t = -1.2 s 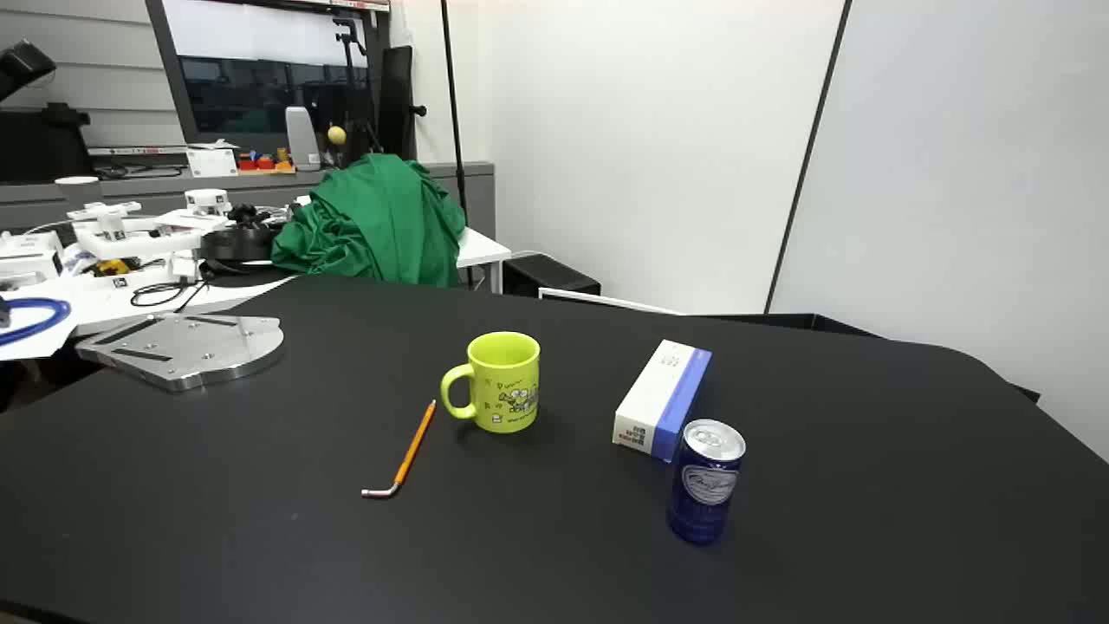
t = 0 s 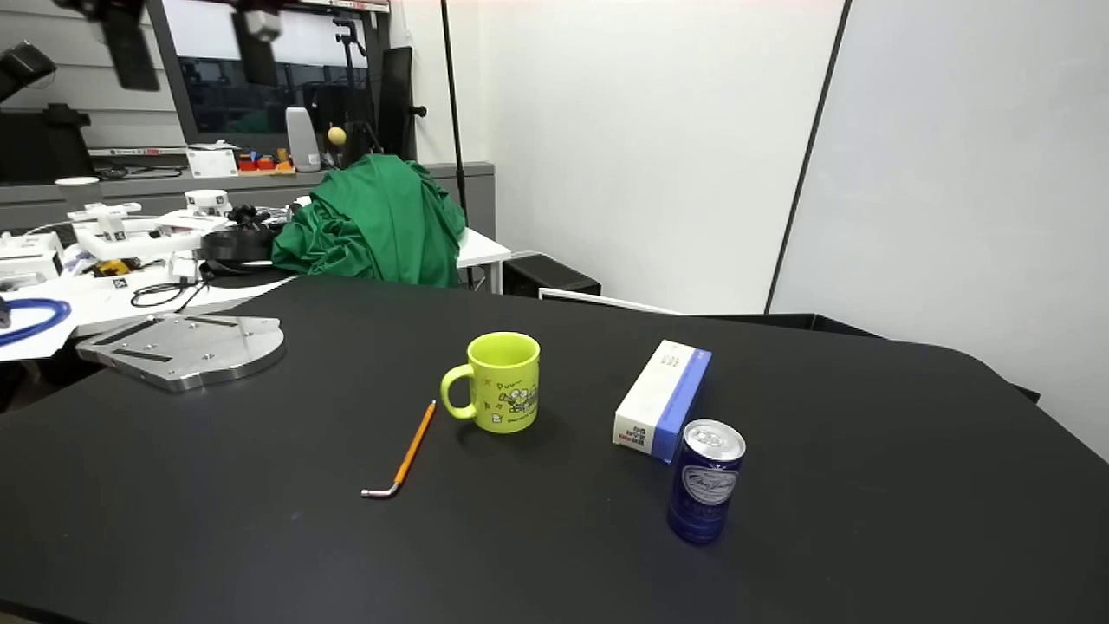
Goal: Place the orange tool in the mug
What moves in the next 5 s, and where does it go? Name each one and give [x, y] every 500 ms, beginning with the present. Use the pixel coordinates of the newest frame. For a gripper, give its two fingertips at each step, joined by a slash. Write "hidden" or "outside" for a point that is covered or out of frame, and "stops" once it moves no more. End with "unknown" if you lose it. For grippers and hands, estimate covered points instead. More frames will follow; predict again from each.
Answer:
black two-finger gripper: [140, 88]/[262, 83] [301, 151]/[410, 163] [327, 199]/[437, 214] [347, 275]/[449, 286] [361, 340]/[458, 344] [360, 380]/[453, 384] [349, 431]/[442, 437] [346, 463]/[435, 469] [369, 478]/[430, 479] [388, 481]/[419, 482] [390, 468]/[404, 471]

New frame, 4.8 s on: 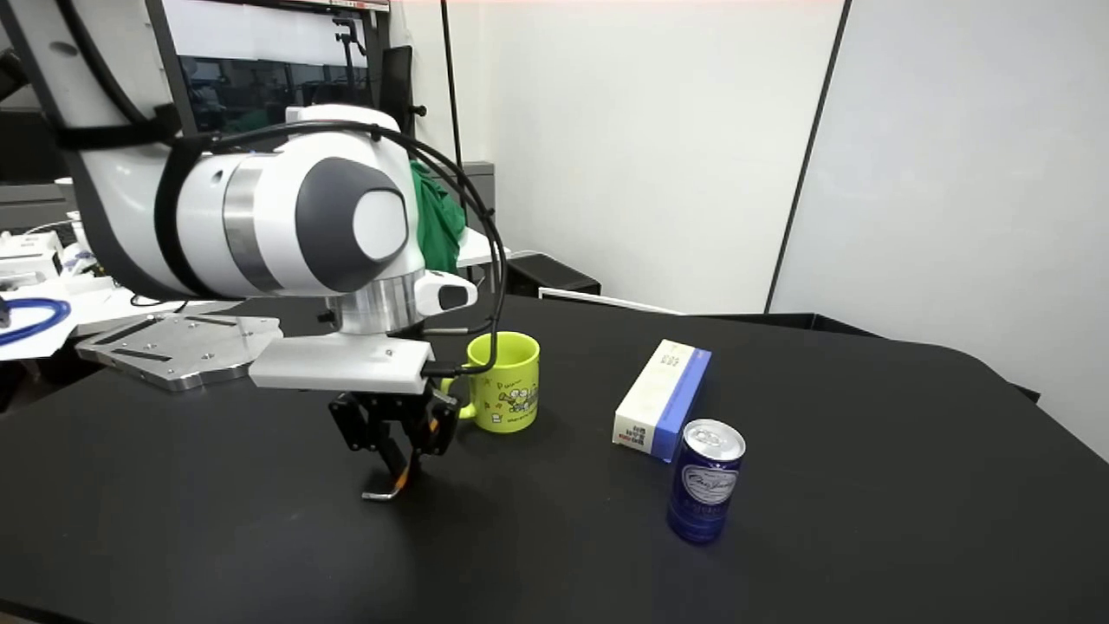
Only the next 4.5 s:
orange hex key: [412, 458] [395, 436] [378, 414] [395, 356] [423, 316] [455, 298] [479, 299] [487, 327] [490, 355] [492, 350]
black two-finger gripper: [399, 480]/[412, 482] [377, 449]/[391, 454] [356, 418]/[369, 427] [373, 352]/[385, 362] [402, 307]/[413, 318] [437, 286]/[446, 297] [464, 285]/[471, 297] [469, 312]/[478, 324] [473, 338]/[482, 350] [476, 296]/[490, 340]

